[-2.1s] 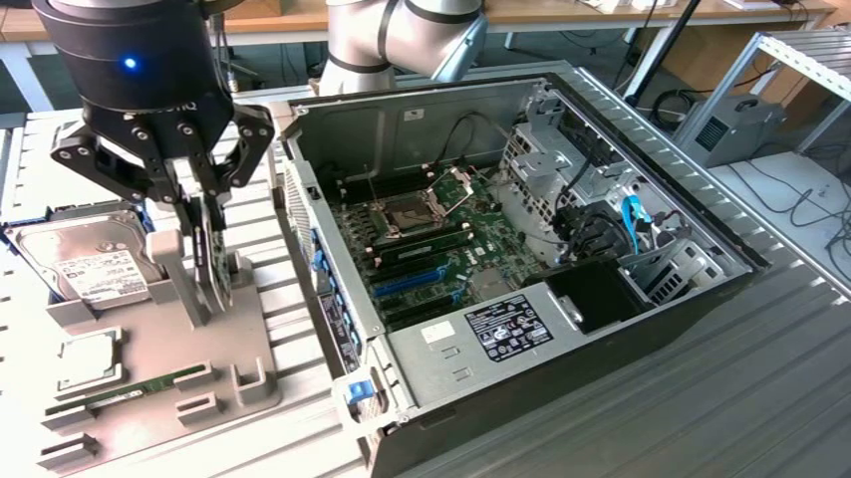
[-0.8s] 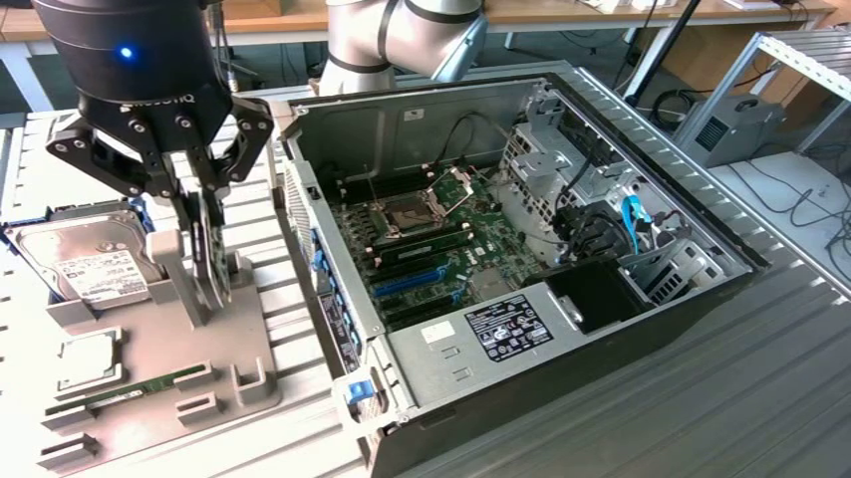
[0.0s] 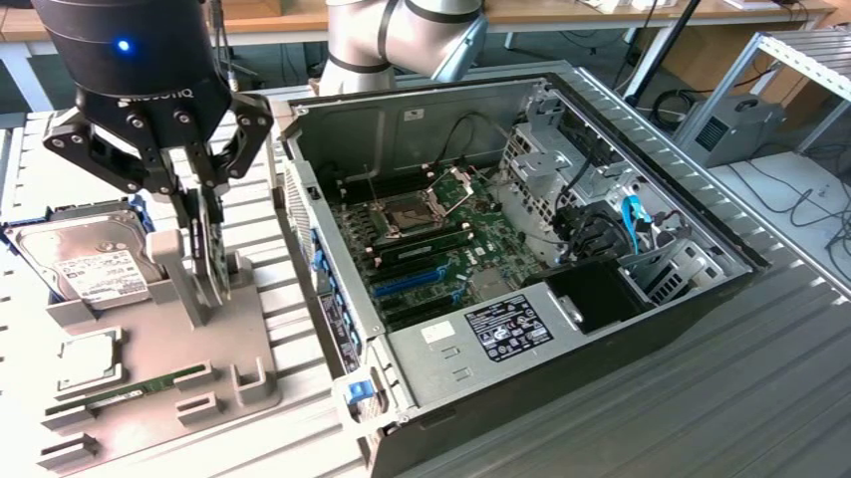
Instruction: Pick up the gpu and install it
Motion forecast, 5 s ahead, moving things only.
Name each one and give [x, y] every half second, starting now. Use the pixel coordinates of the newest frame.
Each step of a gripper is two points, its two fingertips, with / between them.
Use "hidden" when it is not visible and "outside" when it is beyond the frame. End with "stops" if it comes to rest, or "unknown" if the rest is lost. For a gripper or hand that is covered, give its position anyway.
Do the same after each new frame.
graphics card: [205, 236] [204, 235] [203, 233] [203, 231] [202, 229] [202, 227] [201, 225] [200, 223] [199, 221] stops
gripper: [216, 217]/[193, 221] [215, 215]/[192, 219] [214, 213]/[192, 217] [214, 212]/[191, 216] [213, 209]/[190, 213] [212, 207]/[189, 211] [212, 205]/[188, 209] [211, 202]/[188, 206] [210, 200]/[187, 204] stops

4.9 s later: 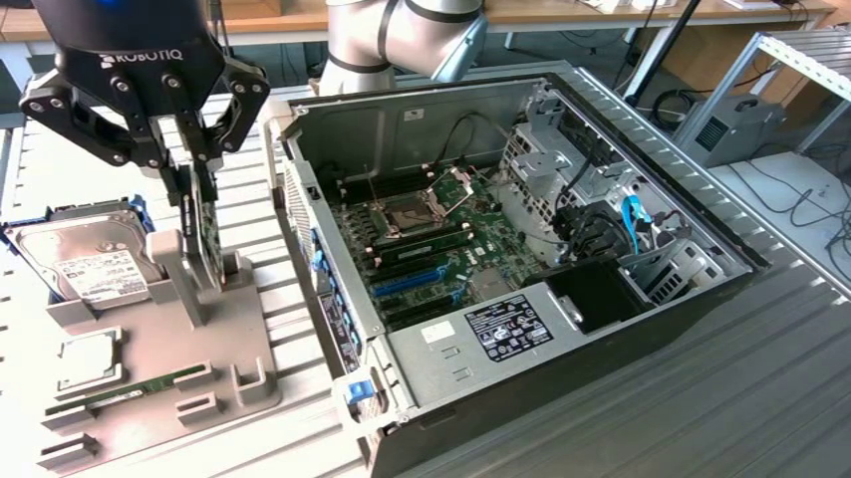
graphics card: [198, 216] [196, 214] [195, 211] [195, 210] [203, 207] [208, 206] [213, 205] [219, 204] [225, 201] [232, 198] [240, 196]
gripper: [209, 195]/[185, 199] [208, 192]/[184, 195] [207, 189]/[183, 192] [207, 188]/[183, 192] [214, 187]/[190, 191] [219, 187]/[195, 190] [223, 186]/[199, 190] [229, 186]/[205, 189] [235, 185]/[212, 189] [242, 184]/[219, 187] [252, 182]/[229, 186]

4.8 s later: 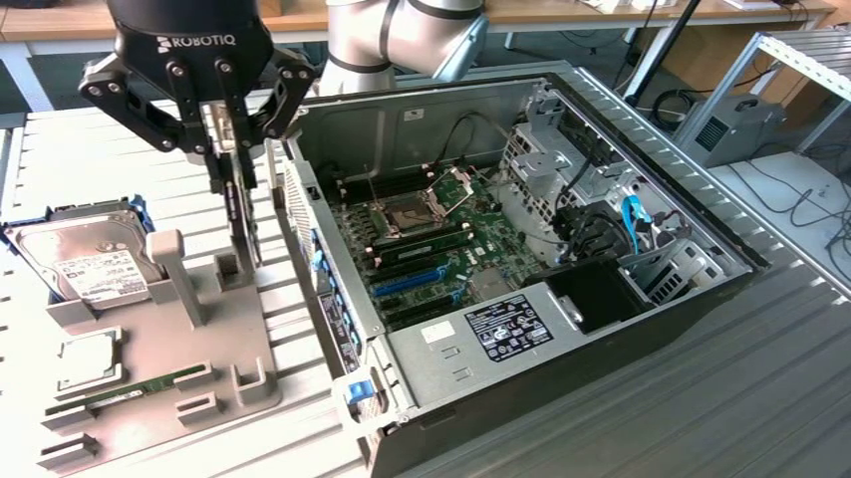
graphics card: [237, 197] [245, 195] [252, 194] [258, 193] [263, 192] [269, 191] [274, 191] [280, 190] [284, 190] stops
gripper: [248, 183]/[225, 186] [257, 181]/[234, 185] [264, 180]/[241, 184] [269, 179]/[247, 183] [274, 179]/[252, 182] [279, 178]/[258, 182] [284, 178]/[263, 181] [289, 178]/[268, 181] [294, 177]/[272, 181] stops

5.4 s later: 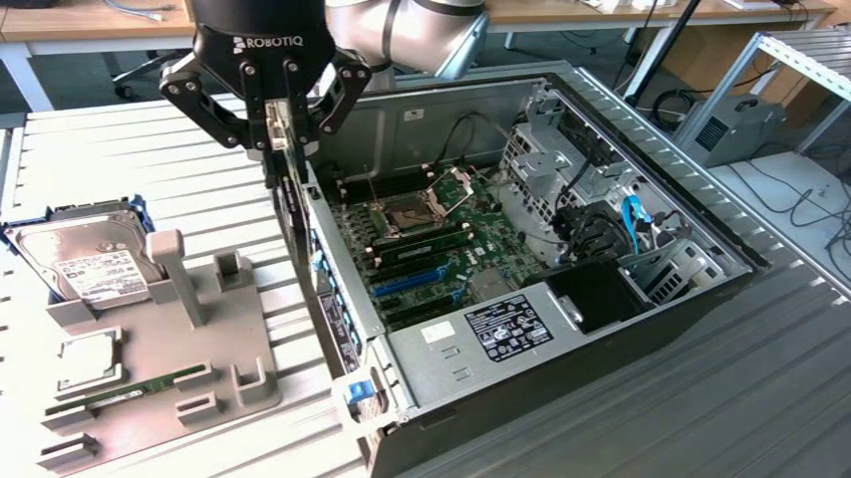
graphics card: [289, 189] [293, 189] [300, 189] [308, 189] [316, 189] [324, 189] [332, 189] [336, 189] [340, 189] [344, 189] [350, 190]
gripper: [300, 178]/[279, 181] [304, 178]/[283, 182] [309, 178]/[289, 182] [317, 177]/[297, 181] [324, 176]/[304, 179] [332, 175]/[313, 178] [340, 174]/[320, 178] [344, 174]/[324, 177] [348, 174]/[328, 177] [351, 174]/[331, 178] [355, 175]/[336, 178]

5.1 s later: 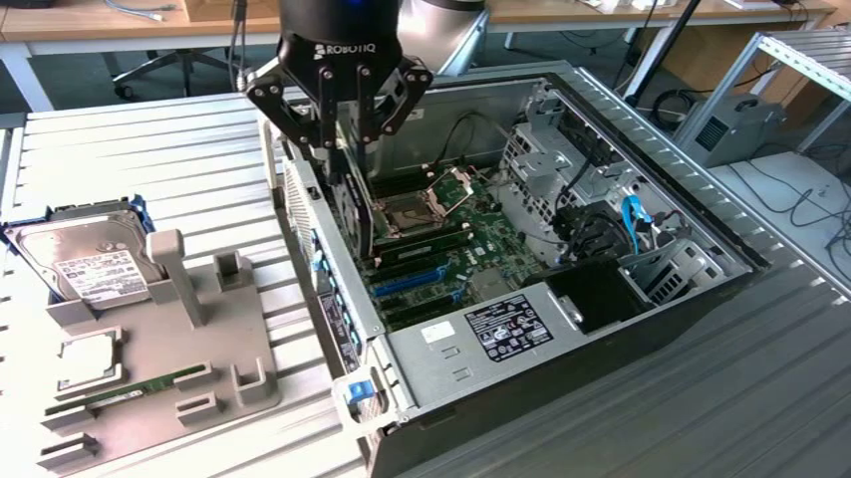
graphics card: [351, 190] [354, 191] [356, 191] [360, 192] [364, 193] [368, 193] [371, 194] [373, 194] [376, 195] stops
gripper: [357, 175]/[338, 178] [359, 176]/[341, 179] [361, 176]/[343, 179] [365, 176]/[346, 179] [369, 176]/[351, 179] [372, 177]/[354, 180] [376, 177]/[358, 181] [378, 178]/[360, 181] stops

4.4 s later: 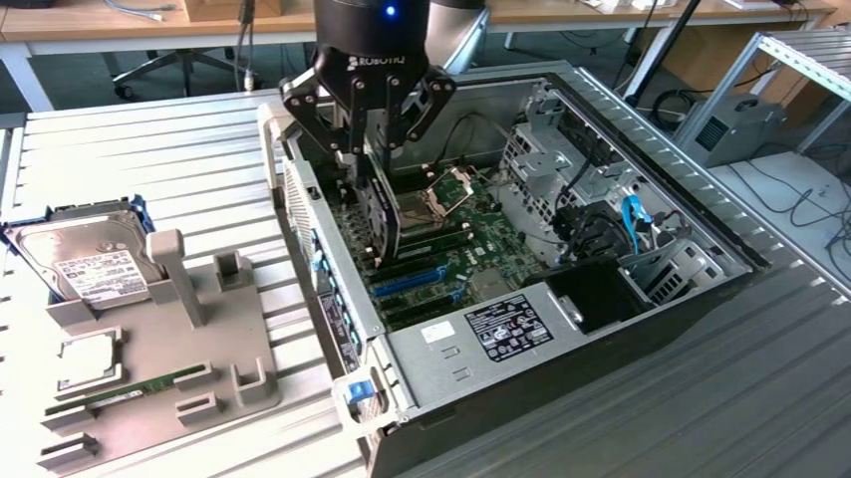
graphics card: [378, 195] [380, 196] [382, 196] [385, 197] [387, 198] [388, 198] [389, 199] [390, 204] [392, 209] [396, 206] [401, 203]
gripper: [381, 179]/[363, 182] [382, 180]/[364, 183] [384, 180]/[366, 183] [385, 181]/[368, 184] [388, 181]/[370, 184] [390, 182]/[372, 185] [391, 183]/[373, 185] [392, 185]/[374, 188] [392, 193]/[375, 196] [392, 194]/[376, 197] [402, 187]/[385, 190]

